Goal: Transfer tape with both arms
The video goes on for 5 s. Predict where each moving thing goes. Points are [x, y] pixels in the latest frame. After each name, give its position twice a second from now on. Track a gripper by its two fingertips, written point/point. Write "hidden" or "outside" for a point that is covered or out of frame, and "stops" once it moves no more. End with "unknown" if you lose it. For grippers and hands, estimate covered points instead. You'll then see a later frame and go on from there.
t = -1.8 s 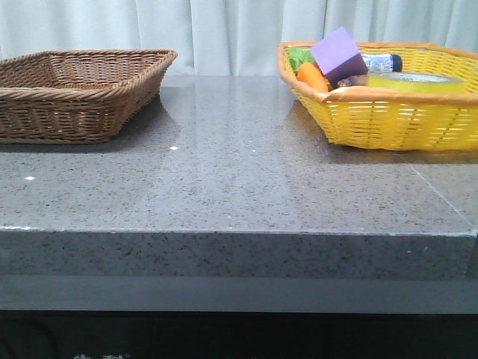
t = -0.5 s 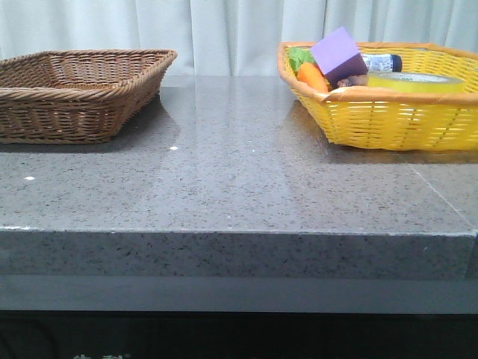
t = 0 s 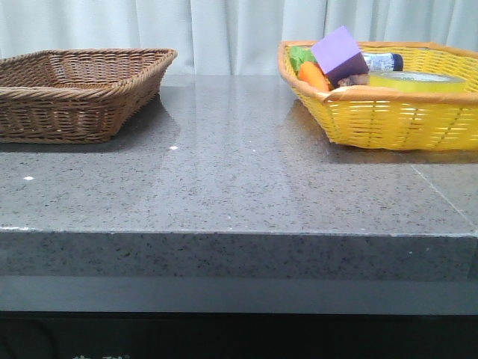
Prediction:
yellow tape roll: [417, 101] [417, 101] [417, 101] [417, 101] [417, 101] [417, 101] [419, 91] hidden hidden [202, 157] [202, 159]
robot's right gripper: outside outside outside outside [463, 1]/outside [428, 75]/[473, 87] [443, 81]/[460, 85] outside outside [234, 106]/[253, 105] [217, 79]/[257, 80]

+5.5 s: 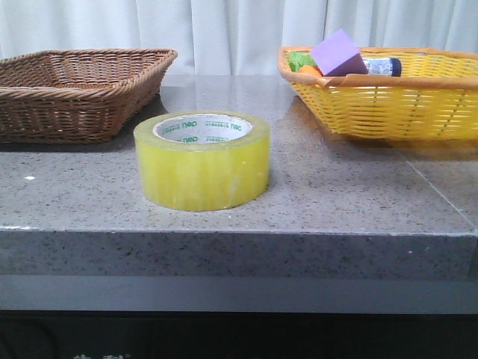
yellow tape roll: [202, 161] [202, 161] [202, 161] [202, 161] [202, 161] [192, 129] [164, 49] [102, 23] [63, 69] [69, 93] [69, 93]
robot's left gripper: outside outside outside outside/[29, 66] [143, 125]/[199, 122] [164, 142]/[183, 141] [171, 50]/[184, 49] outside [28, 68]/[41, 67] [11, 33]/[39, 30] outside

